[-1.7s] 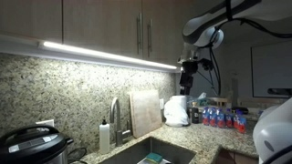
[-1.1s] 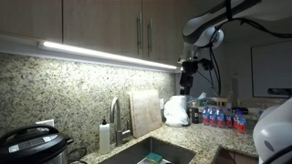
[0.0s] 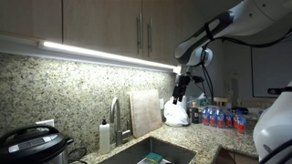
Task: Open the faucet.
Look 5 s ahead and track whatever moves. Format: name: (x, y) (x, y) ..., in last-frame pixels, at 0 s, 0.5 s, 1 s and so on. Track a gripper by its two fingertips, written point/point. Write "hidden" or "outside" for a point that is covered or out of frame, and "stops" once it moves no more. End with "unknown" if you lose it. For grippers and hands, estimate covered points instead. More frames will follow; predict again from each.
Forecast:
gripper: (180, 102)/(175, 104) (175, 111)/(170, 113) (174, 112)/(169, 114) (164, 121)/(158, 123) (152, 130)/(146, 132) (144, 128)/(142, 129) (138, 128)/(138, 128) (138, 128)/(138, 128) (133, 123)/(133, 123) (129, 124)/(129, 124) (126, 120)/(126, 120)

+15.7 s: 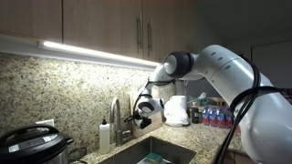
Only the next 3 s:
gripper: (125, 121)/(125, 121) (121, 120)/(121, 120) (126, 120)/(126, 120) (143, 128)/(143, 128) (159, 141)/(159, 141) (171, 143)/(171, 143) (175, 139)/(174, 139)

